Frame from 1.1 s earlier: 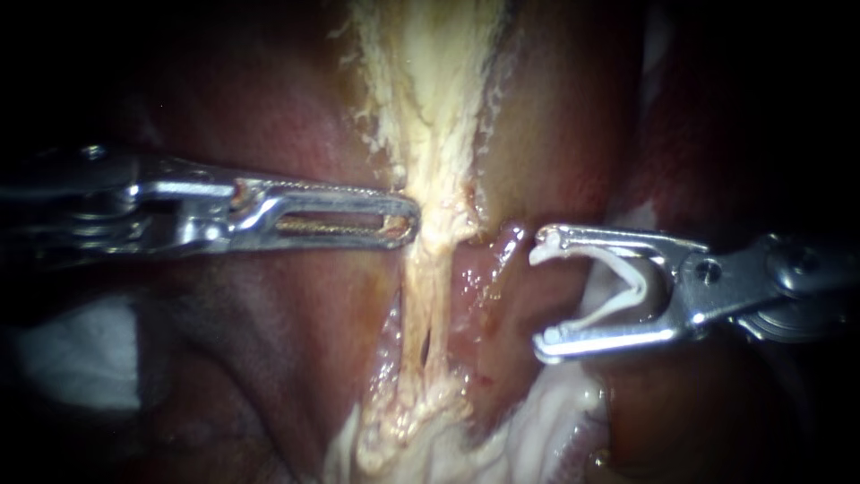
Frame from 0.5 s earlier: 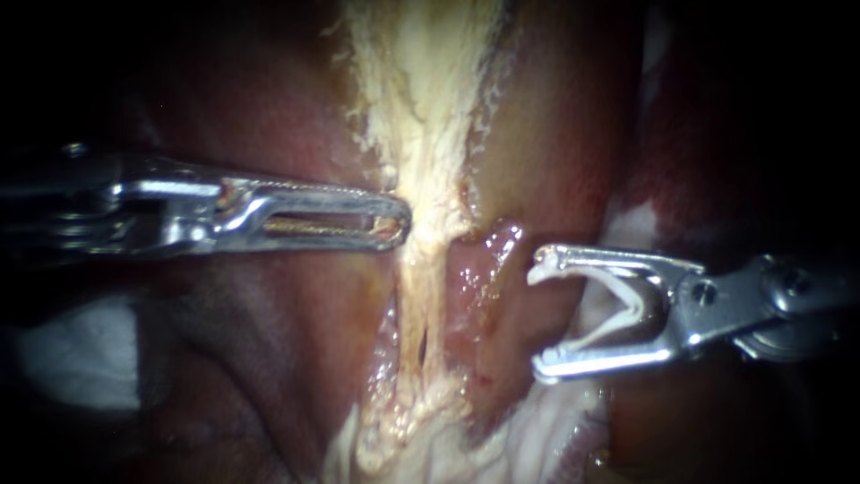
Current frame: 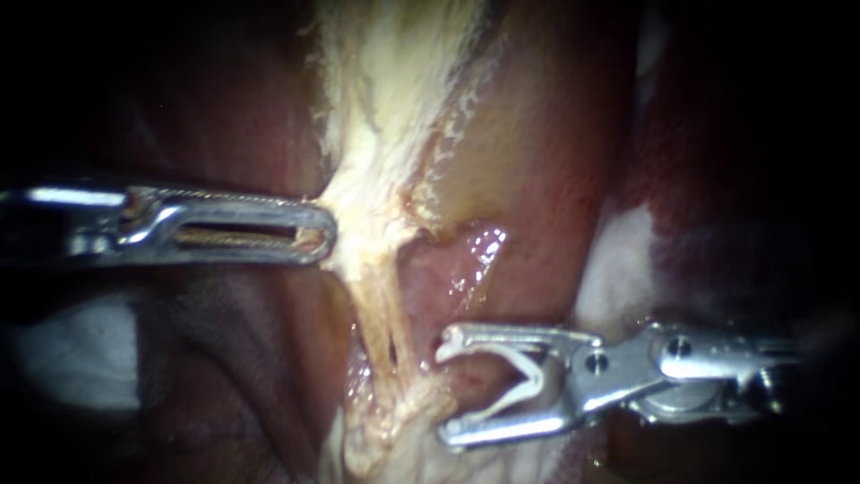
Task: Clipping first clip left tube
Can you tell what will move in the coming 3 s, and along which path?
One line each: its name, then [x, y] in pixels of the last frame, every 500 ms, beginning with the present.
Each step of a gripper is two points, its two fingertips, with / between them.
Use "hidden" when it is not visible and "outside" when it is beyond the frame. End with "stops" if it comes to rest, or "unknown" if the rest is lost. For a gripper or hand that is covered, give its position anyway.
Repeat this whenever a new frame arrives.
white surgical clip: [496, 384] [429, 394] [421, 374] [396, 386] [382, 425] [360, 428] [344, 414]
left gripper: [335, 237]/[329, 226] [333, 246]/[328, 235] [337, 251]/[331, 241] stops
right gripper: [443, 335]/[442, 437] [384, 350]/[376, 444] [380, 333]/[370, 422] [375, 344]/[345, 436] [344, 386]/[340, 476] [310, 391]/[310, 472] [294, 402]/[293, 419]

